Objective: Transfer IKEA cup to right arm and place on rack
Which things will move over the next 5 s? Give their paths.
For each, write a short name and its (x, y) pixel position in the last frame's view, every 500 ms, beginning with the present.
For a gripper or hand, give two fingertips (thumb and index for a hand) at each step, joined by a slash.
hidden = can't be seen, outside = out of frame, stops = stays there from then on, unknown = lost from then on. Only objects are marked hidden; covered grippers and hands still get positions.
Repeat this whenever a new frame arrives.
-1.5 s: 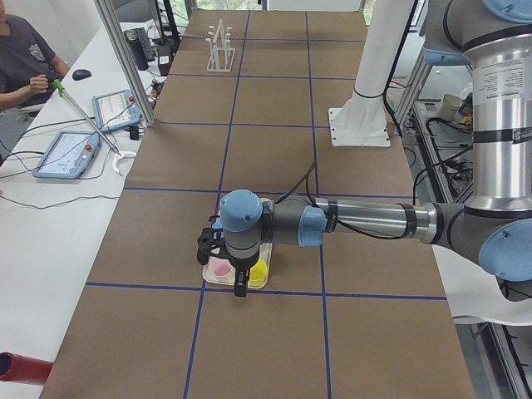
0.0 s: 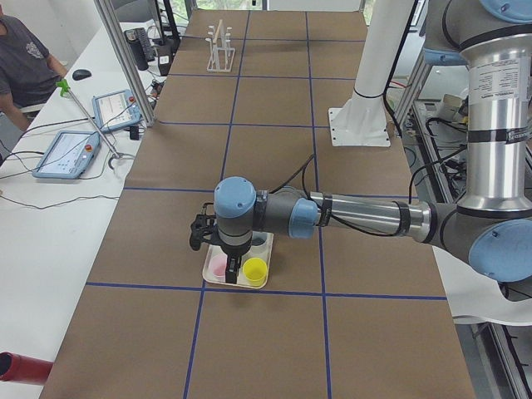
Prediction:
yellow cup: (255, 272) (255, 272) (255, 272) (255, 272) (255, 272) (255, 272) (253, 264) (251, 256) (233, 217) (211, 168) (215, 143)
hand on the right: outside outside outside outside outside (55, 81)/(60, 82) (32, 50)/(35, 48) (9, 17)/(9, 12) (3, 9)/(2, 2) stops
robot's left gripper: (236, 280)/(242, 250) (248, 291)/(248, 262) (254, 289)/(254, 263) (256, 290)/(255, 267) (255, 289)/(255, 272) (256, 281)/(256, 280) (252, 270)/(252, 269) (249, 262)/(249, 261) (234, 222)/(234, 222) (216, 176)/(216, 176) (221, 147)/(221, 146)
robot's right gripper: (254, 9)/(254, 4) (253, 9)/(253, 4) (251, 8)/(252, 5) (250, 10)/(251, 7) (251, 12)/(251, 9) (249, 12)/(249, 9) (246, 13)/(247, 11) (245, 18)/(245, 16) (243, 23)/(244, 21) (239, 29)/(240, 26) (235, 36)/(236, 33)

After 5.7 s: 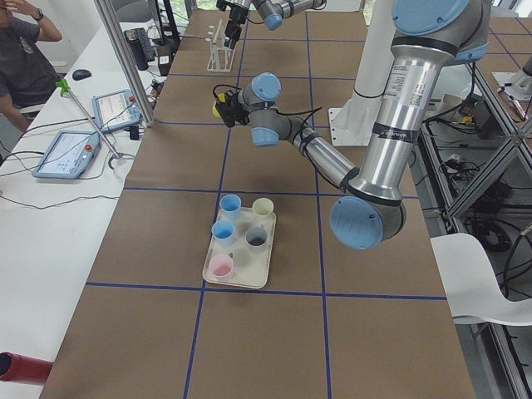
yellow cup: (221, 107) (221, 92) (223, 81) (227, 74) (231, 67) (235, 65) (238, 62) (237, 57) (224, 46) (211, 35) (209, 27)
robot's left gripper: (230, 110)/(229, 110) (230, 95)/(229, 94) (226, 84)/(225, 83) (232, 76)/(232, 75) (239, 73)/(238, 73) (242, 70)/(241, 70) (245, 68)/(245, 67) (247, 67)/(245, 64) (253, 72)/(242, 59) (251, 80)/(242, 62) (245, 97)/(241, 76)
robot's right gripper: (227, 51)/(232, 55) (230, 50)/(236, 62) (233, 49)/(240, 65) (232, 52)/(239, 69) (230, 52)/(238, 69) (230, 53)/(238, 70) (230, 53)/(237, 70) (229, 58)/(235, 70) (221, 50)/(227, 62) (202, 30)/(207, 40) (193, 19)/(197, 22)

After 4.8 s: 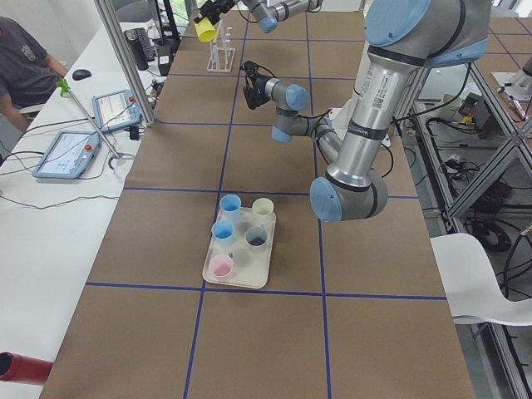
yellow cup: (205, 30) (212, 24) (219, 18) (226, 11) (228, 14) (229, 17) (230, 19) (229, 21) (229, 22) (230, 27) (231, 34)
robot's left gripper: (248, 87)/(241, 67) (245, 104)/(241, 82) (247, 107)/(243, 85) (247, 108)/(243, 86) (247, 109)/(243, 88) stops
robot's right gripper: (196, 25)/(200, 32) (195, 15)/(199, 14) (208, 13)/(212, 8) (220, 12)/(223, 5) (224, 18)/(227, 11) (224, 20)/(227, 12) (224, 22)/(226, 14) (222, 24)/(225, 16) stops

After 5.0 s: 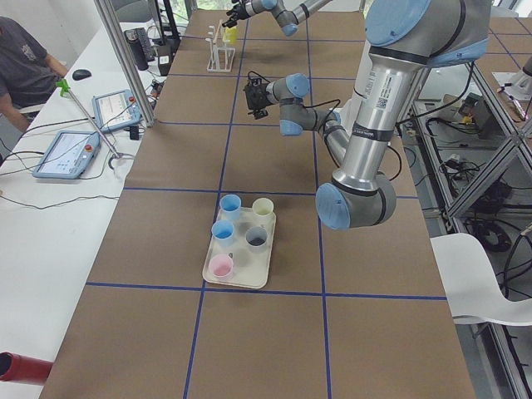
robot's left gripper: (249, 113)/(245, 91) (249, 111)/(245, 90) (245, 112)/(242, 90) (235, 145)/(233, 122) (234, 196)/(234, 173) (227, 245)/(230, 218) (238, 263)/(239, 237) (255, 260)/(253, 235) (261, 257)/(260, 236) (262, 250)/(261, 248) (260, 243)/(260, 243)
robot's right gripper: (223, 28)/(227, 17) (221, 25)/(225, 14) (219, 13)/(222, 5) (225, 4)/(228, 2) (231, 17)/(236, 22) (237, 36)/(242, 42) (241, 44)/(246, 51) stops

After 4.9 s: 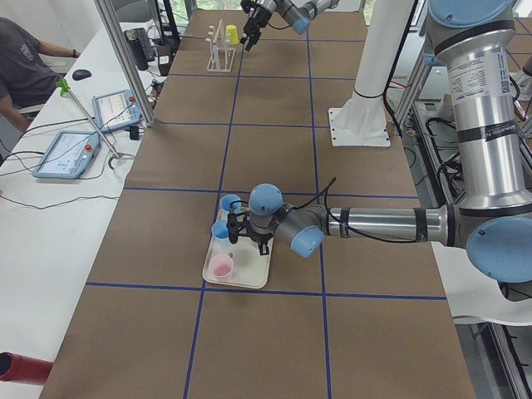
grey cup: hidden hidden hidden (220, 139) hidden hidden hidden (246, 58) (248, 56) (250, 55) (254, 54)
robot's left gripper: (261, 245)/(261, 244) (255, 223)/(255, 223) (234, 175)/(233, 175) (225, 132)/(225, 131) (228, 108)/(228, 108) (241, 83)/(241, 82) (250, 68)/(250, 67) (253, 65)/(253, 65) (254, 61)/(254, 61) (257, 63)/(256, 62) (260, 62)/(260, 61)
robot's right gripper: (242, 46)/(247, 52) (242, 45)/(247, 52) (243, 45)/(247, 52) (243, 43)/(247, 52) (243, 40)/(248, 51) (243, 40)/(249, 53) (248, 41)/(254, 57) (249, 38)/(256, 56) (246, 40)/(254, 59) stops

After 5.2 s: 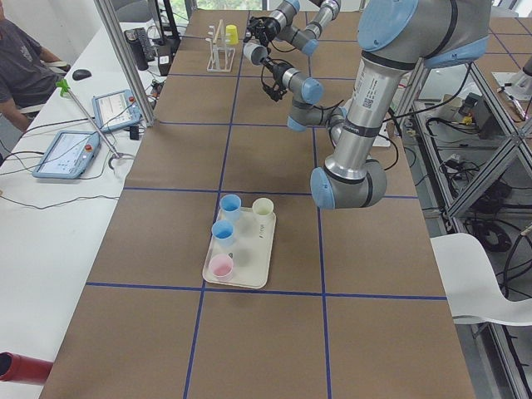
grey cup: (255, 53) (256, 53) (256, 52) (250, 45) (238, 33) (231, 21) (236, 10) (237, 9) (234, 15) (231, 21) (229, 24)
robot's left gripper: (262, 61)/(262, 60) (264, 60)/(264, 59) (268, 63)/(261, 53) (269, 66)/(259, 51) (264, 70)/(257, 52) (256, 74)/(252, 52) (249, 82)/(245, 59) (248, 91)/(243, 69) (249, 95)/(243, 73) stops
robot's right gripper: (245, 44)/(253, 62) (245, 50)/(251, 64) (245, 50)/(250, 63) (238, 44)/(243, 57) (222, 33)/(225, 43) (220, 18)/(223, 22) (227, 8)/(230, 6) (231, 9)/(233, 4) (228, 20)/(230, 13) (224, 24)/(226, 18) (221, 27)/(223, 20)

